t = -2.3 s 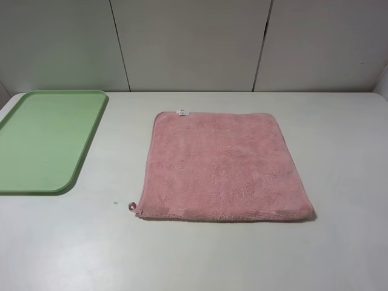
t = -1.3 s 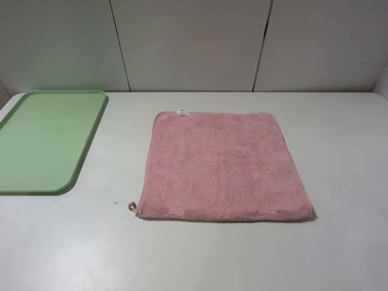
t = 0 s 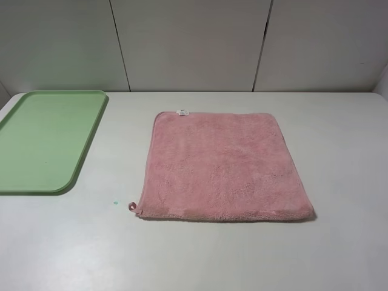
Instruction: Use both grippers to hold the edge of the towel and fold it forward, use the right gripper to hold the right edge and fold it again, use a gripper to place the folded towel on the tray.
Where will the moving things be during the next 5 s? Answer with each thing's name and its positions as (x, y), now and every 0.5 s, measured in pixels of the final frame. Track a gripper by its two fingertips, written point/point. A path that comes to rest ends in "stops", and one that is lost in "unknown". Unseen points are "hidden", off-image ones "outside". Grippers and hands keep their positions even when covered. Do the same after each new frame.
left gripper: outside outside outside outside outside outside (82, 118)/(76, 223) (113, 137)/(111, 229) (142, 164)/(133, 241) (152, 174)/(139, 243) (158, 175)/(144, 239)
right gripper: outside outside outside outside outside (333, 194)/(372, 146) (319, 199)/(344, 150) (314, 196)/(334, 147) (314, 194)/(333, 145) (313, 197)/(331, 148) (310, 200)/(327, 152)

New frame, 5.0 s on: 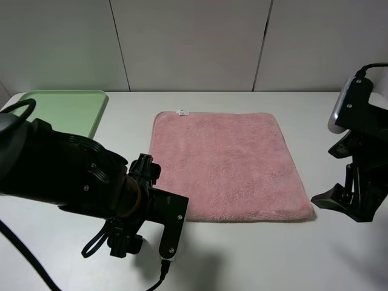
left gripper: (158, 175)/(144, 239) (159, 175)/(145, 239) (159, 174)/(145, 238) (159, 173)/(145, 238) (159, 173)/(145, 238) (161, 174)/(148, 237) (164, 175)/(153, 236) (163, 172)/(152, 227) (162, 170)/(153, 219) (162, 176)/(155, 217) (159, 193)/(155, 213)
right gripper: (311, 200)/(328, 152) (305, 205)/(319, 159) (298, 214)/(310, 172) (294, 223)/(305, 183) (291, 229)/(302, 191) stops

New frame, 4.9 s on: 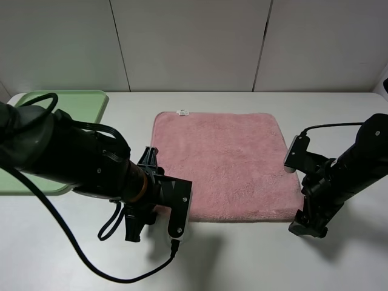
left gripper: (159, 191)/(156, 213) (157, 199)/(154, 211) (155, 204)/(153, 209) (154, 204)/(153, 209) (152, 202)/(151, 207) (148, 197)/(147, 202) (144, 191)/(143, 197) (141, 189)/(140, 194) (143, 196)/(141, 202) (149, 168)/(149, 174) (146, 146)/(145, 151)
right gripper: (289, 229)/(301, 192) (290, 224)/(300, 195) (291, 218)/(298, 199) (294, 212)/(297, 206) (296, 210)/(299, 204) (303, 204)/(307, 199) (310, 199)/(314, 193) (316, 194)/(321, 189) (319, 196)/(324, 190) (319, 195)/(323, 190) (305, 185)/(309, 180)

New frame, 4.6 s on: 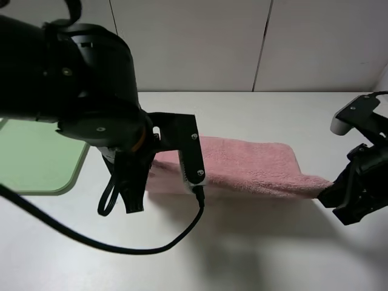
pink towel: (226, 168) (221, 169) (214, 166) (217, 165) (221, 163) (223, 161) (224, 158) stops
left gripper: (149, 157)/(149, 162) (145, 142)/(144, 147) (140, 135)/(139, 141) (146, 136)/(146, 141) (152, 136)/(152, 141) (154, 132)/(154, 138) (155, 128)/(157, 135) (149, 121)/(165, 134) (147, 115)/(165, 127) (147, 109)/(165, 120) (148, 104)/(168, 114)
right gripper: (317, 197)/(321, 192) (301, 180)/(304, 175) (287, 163)/(290, 159) (290, 157)/(293, 153) (293, 151)/(296, 147) (292, 149)/(295, 145) (291, 147)/(295, 142) (285, 140)/(296, 129) (284, 134)/(294, 125) (284, 129)/(295, 119) (288, 126)/(298, 116)

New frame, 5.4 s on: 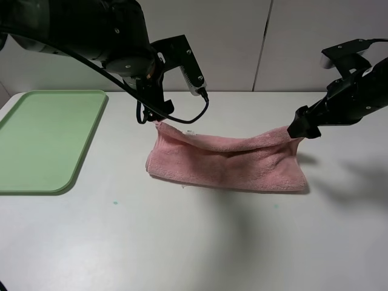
left gripper: (148, 104)/(168, 115) (136, 102)/(153, 110) (125, 100)/(138, 105) (96, 96)/(108, 104) (62, 92)/(74, 105) outside outside outside outside outside outside
right gripper: (288, 133)/(299, 121) (289, 128)/(301, 117) (290, 124)/(302, 113) (290, 125)/(303, 114) (290, 130)/(303, 118) (290, 131)/(303, 119) (290, 132)/(303, 120) (290, 132)/(303, 120) (290, 132)/(303, 121) (293, 134)/(307, 123) (275, 146)/(281, 135)

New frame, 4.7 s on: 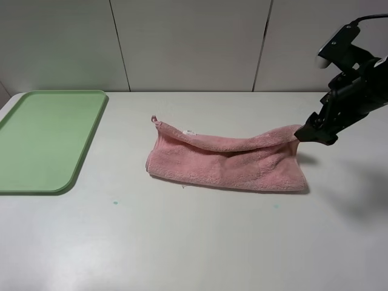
right gripper: (295, 135)/(309, 124) (263, 152)/(265, 141) (243, 159)/(239, 148) (241, 149)/(241, 139) (239, 140)/(243, 131) (244, 134)/(258, 129) (261, 133)/(296, 139) (266, 144)/(305, 152) (266, 157)/(303, 166) (267, 166)/(300, 174) (272, 168)/(292, 172)

